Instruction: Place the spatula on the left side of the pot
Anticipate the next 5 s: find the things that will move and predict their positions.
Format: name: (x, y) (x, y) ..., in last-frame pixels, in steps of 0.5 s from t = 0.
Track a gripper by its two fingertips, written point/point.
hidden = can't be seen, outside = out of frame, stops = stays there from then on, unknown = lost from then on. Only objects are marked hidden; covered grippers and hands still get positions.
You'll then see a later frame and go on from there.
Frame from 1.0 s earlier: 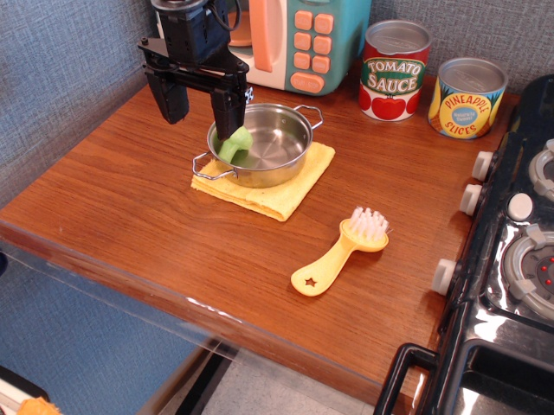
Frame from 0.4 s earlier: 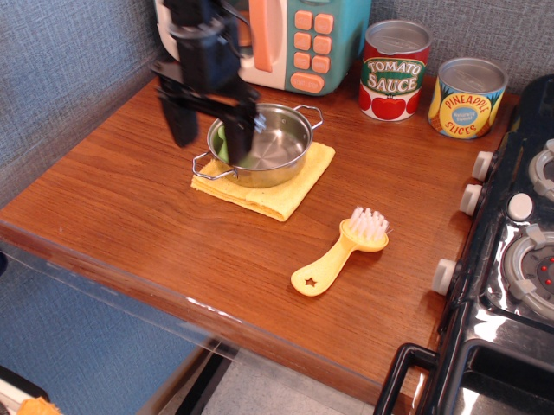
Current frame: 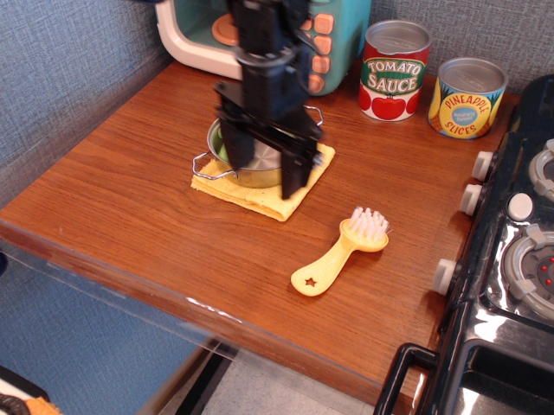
yellow dish brush: (343, 250) (343, 250) (343, 250) (344, 249) (347, 243) (345, 228) (324, 198) (220, 121) (132, 100) (138, 115) (144, 123)
black robot gripper: (240, 168)/(292, 196) (269, 211)/(318, 243) (299, 253)/(345, 289) (312, 243)/(354, 277) (325, 239)/(361, 265) (324, 236)/(350, 254) (300, 203)/(329, 220) (198, 127)/(226, 137) (114, 107)/(139, 114) (120, 122)/(144, 130) (126, 120)/(161, 134)

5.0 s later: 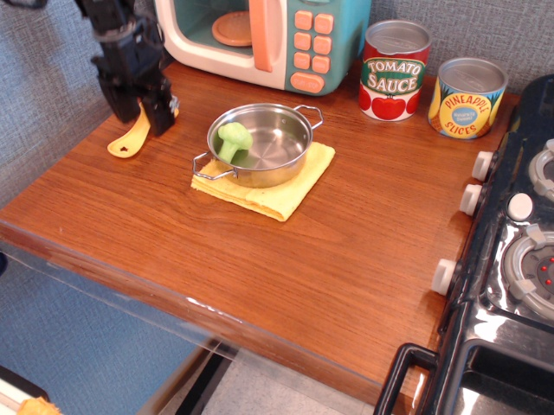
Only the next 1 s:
black robot gripper: (126, 120)/(161, 134) (143, 88)/(189, 104) (195, 100)/(247, 121)

